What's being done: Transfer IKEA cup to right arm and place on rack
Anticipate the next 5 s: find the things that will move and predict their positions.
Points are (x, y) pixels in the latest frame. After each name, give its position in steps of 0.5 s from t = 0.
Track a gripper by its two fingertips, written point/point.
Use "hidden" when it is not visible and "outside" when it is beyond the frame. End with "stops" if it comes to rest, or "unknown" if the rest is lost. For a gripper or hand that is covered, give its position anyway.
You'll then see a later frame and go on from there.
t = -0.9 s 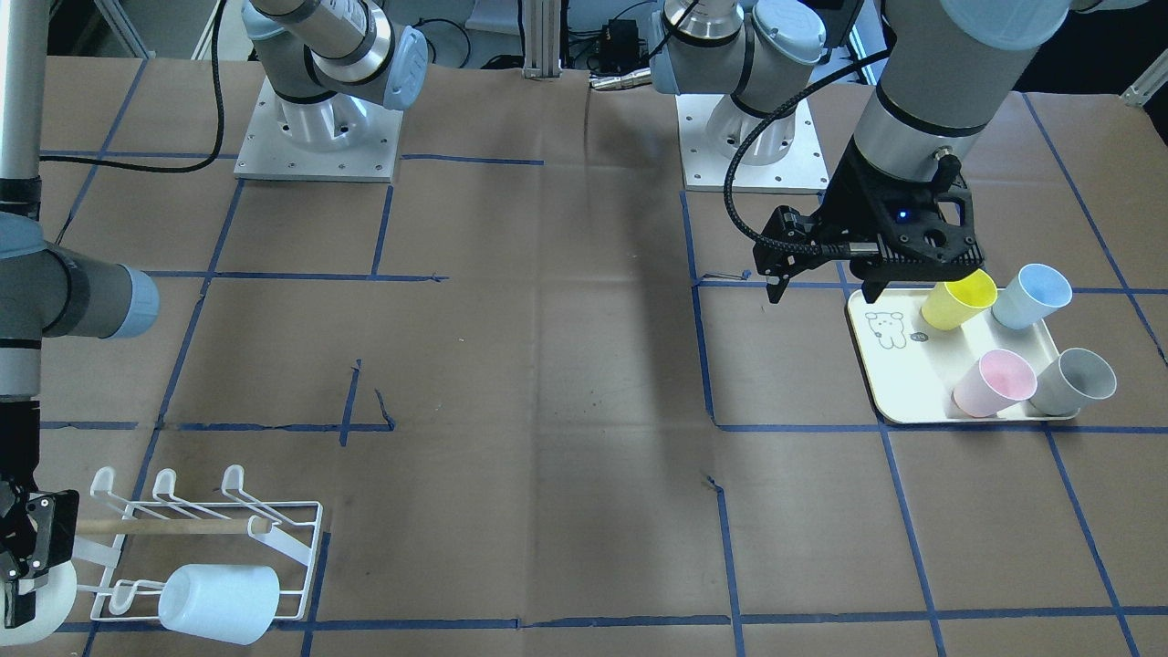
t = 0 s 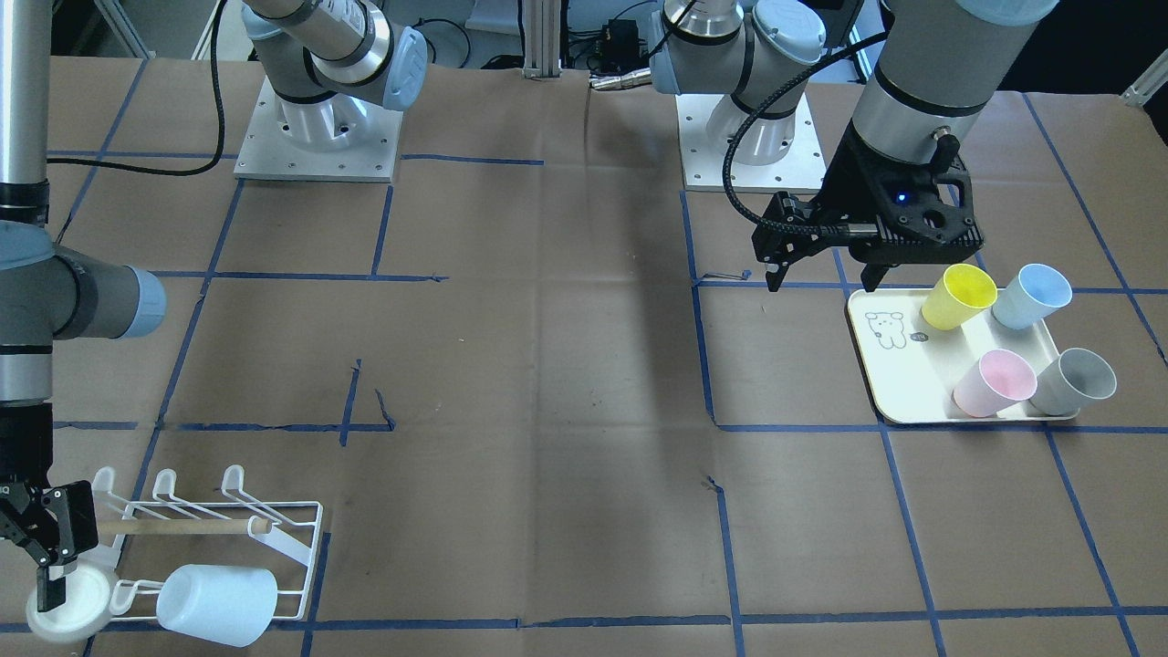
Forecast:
robot's right gripper: (43, 609)/outside (16, 604)/outside (1, 563)/outside (101, 473)/(12, 477) (215, 384)/(137, 388) (273, 310)/(194, 308) (323, 242)/(240, 238) (342, 210)/(252, 208) stops

